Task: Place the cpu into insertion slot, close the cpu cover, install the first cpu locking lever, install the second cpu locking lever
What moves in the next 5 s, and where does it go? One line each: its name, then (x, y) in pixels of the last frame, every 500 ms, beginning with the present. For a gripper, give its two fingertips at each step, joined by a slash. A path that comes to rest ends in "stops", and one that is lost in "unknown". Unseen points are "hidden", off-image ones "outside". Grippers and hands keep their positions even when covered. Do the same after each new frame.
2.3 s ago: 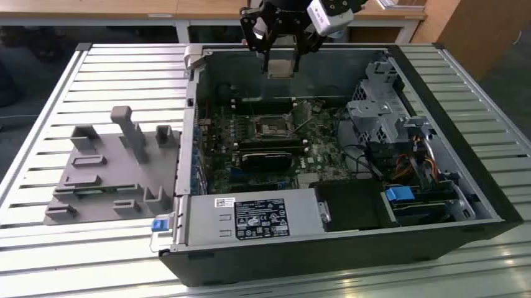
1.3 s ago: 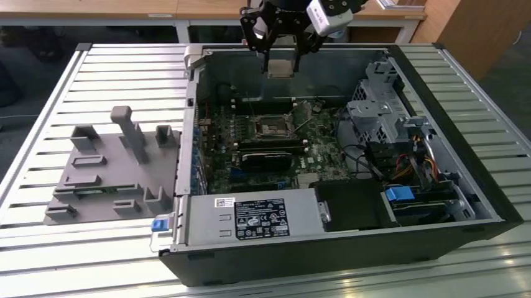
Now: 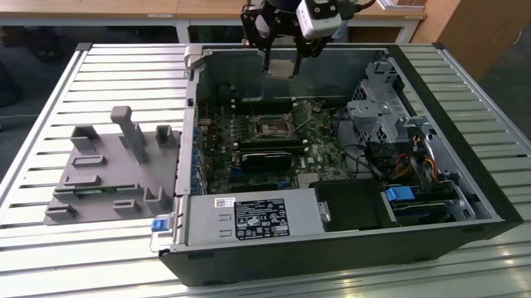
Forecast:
gripper: (295, 74)/(269, 69) (295, 75)/(270, 69) (296, 76)/(271, 69) (296, 77)/(272, 69) (296, 79)/(274, 69) (296, 80)/(275, 69) (297, 80)/(276, 69) (297, 81)/(277, 69) (296, 82)/(278, 69) stops

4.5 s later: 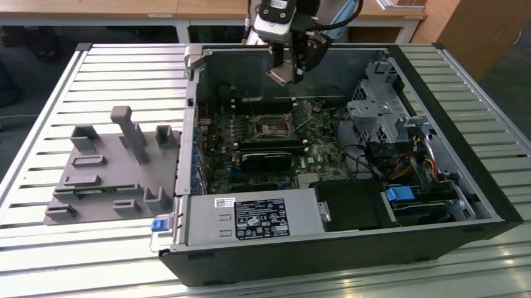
square silver CPU chip: (283, 73) (283, 74) (283, 75) (283, 77) (283, 80) (283, 84) (283, 88) (282, 91) (281, 92) (280, 95) (279, 98)
gripper: (296, 84)/(279, 70) (296, 85)/(281, 71) (295, 87)/(282, 72) (295, 89)/(283, 74) (294, 92)/(284, 76) (293, 96)/(285, 80) (291, 100)/(286, 84) (290, 103)/(286, 87) (288, 104)/(284, 88) (287, 106)/(283, 91) (286, 110)/(282, 94)

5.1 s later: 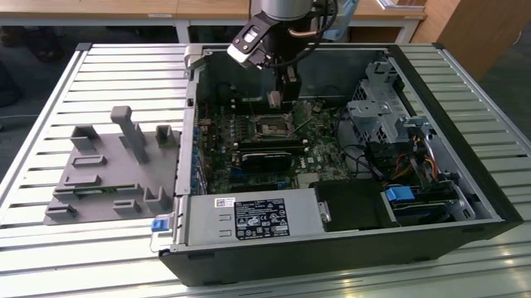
square silver CPU chip: (279, 99) (278, 102) (278, 105) (278, 107) (277, 110) (276, 111) (276, 113) (276, 114) (276, 116) stops
gripper: (286, 111)/(282, 95) (285, 114)/(281, 98) (285, 117)/(281, 101) (284, 120)/(280, 105) (283, 122)/(279, 107) (282, 124)/(278, 108) (281, 126)/(277, 111) (281, 128)/(277, 113) stops

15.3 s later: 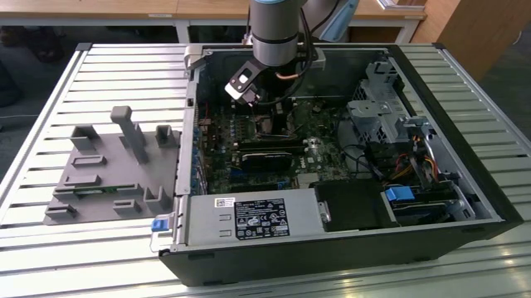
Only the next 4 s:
gripper: (277, 135)/(274, 118) (277, 132)/(274, 119) (276, 128)/(275, 122) (276, 125)/(276, 124) stops

